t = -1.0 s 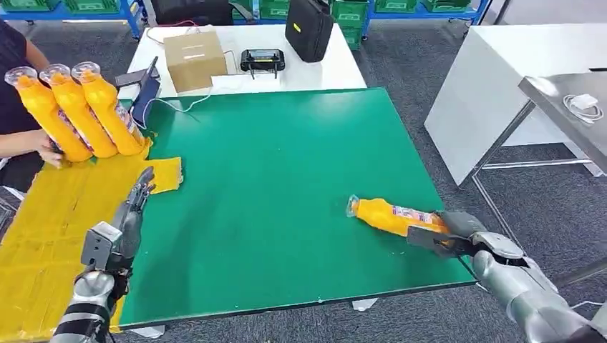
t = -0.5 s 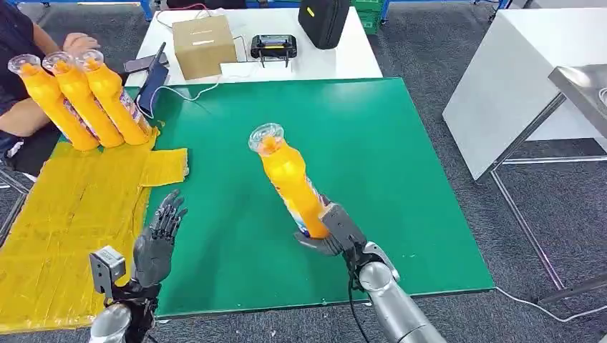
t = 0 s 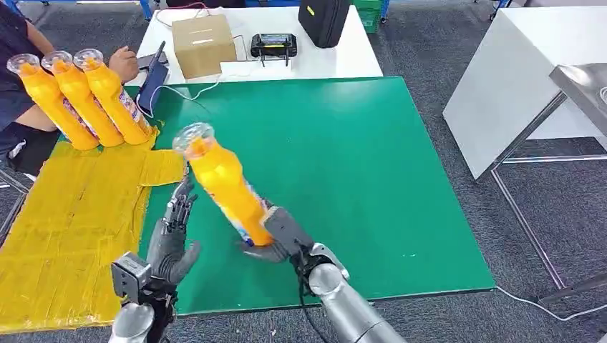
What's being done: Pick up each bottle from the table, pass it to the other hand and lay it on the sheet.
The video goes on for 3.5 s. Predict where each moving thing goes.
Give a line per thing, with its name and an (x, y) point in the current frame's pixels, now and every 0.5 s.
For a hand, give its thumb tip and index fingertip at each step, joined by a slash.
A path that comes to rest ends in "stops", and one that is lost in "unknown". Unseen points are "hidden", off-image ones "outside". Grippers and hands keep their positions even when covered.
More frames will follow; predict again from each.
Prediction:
orange juice bottle: (228, 188) (209, 197) (194, 232) (187, 242) (180, 252) (167, 241) (116, 230) (100, 239)
left robot hand: (197, 244)/(187, 172) (223, 247)/(178, 187) (217, 273)/(193, 193) (214, 279)/(193, 212) (211, 286)/(193, 230) (200, 261)/(169, 228) (128, 252)/(118, 209) (118, 258)/(113, 216)
right robot hand: (239, 245)/(258, 201) (222, 262)/(235, 212) (207, 293)/(219, 242) (206, 294)/(215, 245) (205, 296)/(211, 249) (231, 282)/(239, 208) (257, 274)/(262, 189) (288, 262)/(266, 189)

